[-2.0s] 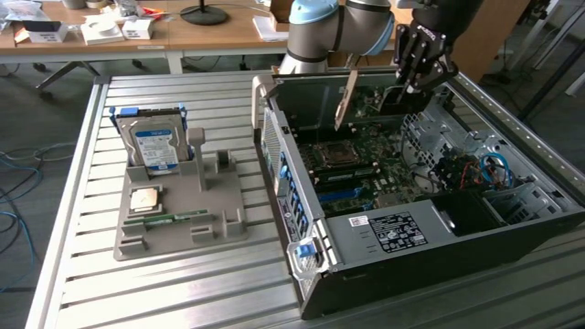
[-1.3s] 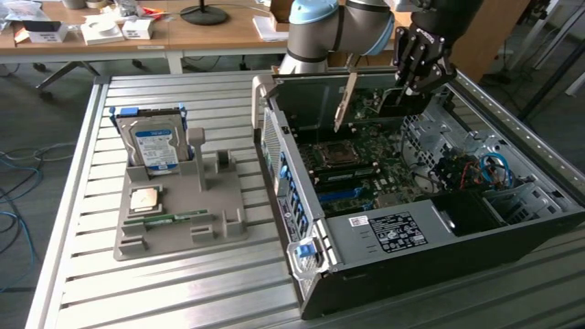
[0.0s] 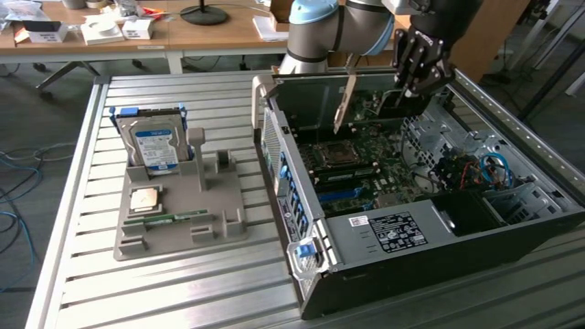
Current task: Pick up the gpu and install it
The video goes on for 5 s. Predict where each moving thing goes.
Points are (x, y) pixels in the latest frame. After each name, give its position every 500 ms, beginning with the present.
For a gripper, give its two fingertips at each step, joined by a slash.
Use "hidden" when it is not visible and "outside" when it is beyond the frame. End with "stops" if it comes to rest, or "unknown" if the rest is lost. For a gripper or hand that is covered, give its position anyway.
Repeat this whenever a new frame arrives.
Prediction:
graphics card with metal bracket: (382, 106) (381, 108) (380, 109) (379, 111) (378, 111) (378, 111) (371, 113) (366, 113) stops
gripper: (397, 96)/(401, 103) (396, 98)/(401, 105) (395, 100)/(400, 107) (395, 102)/(399, 109) (395, 102)/(399, 109) (394, 102)/(398, 109) (392, 103)/(397, 109) (382, 104)/(386, 110) stops

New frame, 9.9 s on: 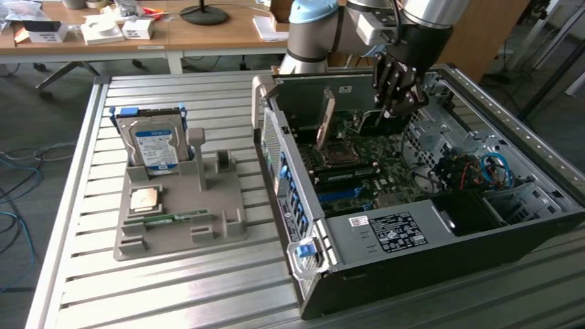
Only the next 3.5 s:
graphics card with metal bracket: (362, 124) (361, 127) (360, 128) (361, 129) (363, 132) (365, 134) (367, 137) (368, 138)
gripper: (378, 116)/(382, 122) (377, 118)/(381, 124) (376, 119)/(380, 126) (377, 120)/(381, 127) (379, 123)/(383, 130) (381, 126)/(385, 133) (383, 129)/(387, 136) (384, 131)/(388, 138)

